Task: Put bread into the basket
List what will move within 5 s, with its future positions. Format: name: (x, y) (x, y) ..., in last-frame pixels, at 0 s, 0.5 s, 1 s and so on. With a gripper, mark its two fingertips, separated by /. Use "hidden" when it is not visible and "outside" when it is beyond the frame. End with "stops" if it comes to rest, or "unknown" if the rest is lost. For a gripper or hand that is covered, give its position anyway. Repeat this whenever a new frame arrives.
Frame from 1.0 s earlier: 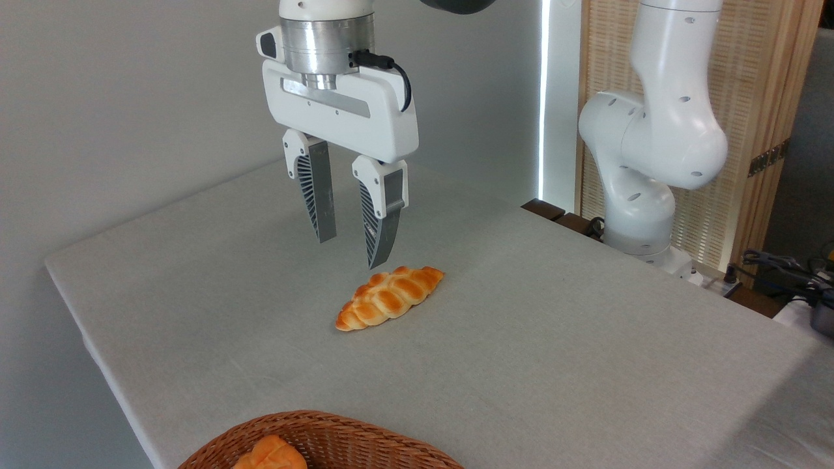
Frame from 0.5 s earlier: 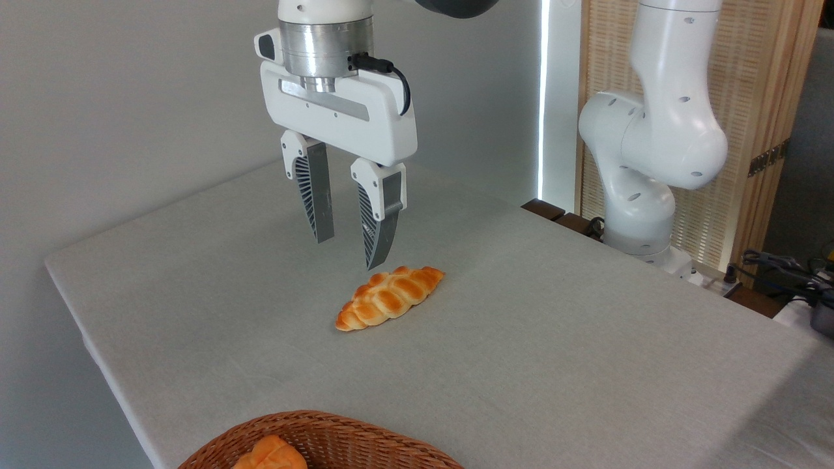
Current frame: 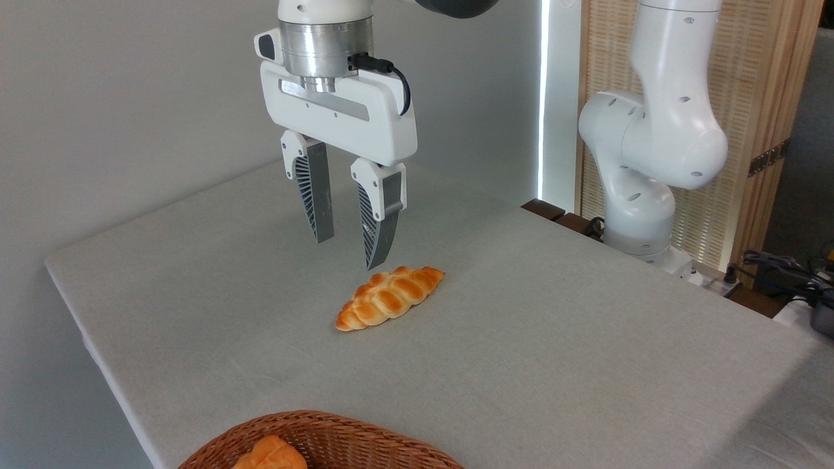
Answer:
braided golden bread: (388, 297) (388, 297) (388, 297) (388, 297) (388, 297) (388, 297) (387, 298) (342, 297) (276, 357) (245, 397) (253, 444)
robot gripper: (326, 240)/(375, 267) (326, 241)/(375, 267) (348, 254)/(393, 280) (365, 268)/(405, 297) (368, 279)/(402, 308) (370, 289)/(402, 316) (369, 293)/(396, 318) (324, 288)/(352, 316) (259, 346)/(291, 380) (222, 384)/(262, 424) (207, 393)/(267, 442)

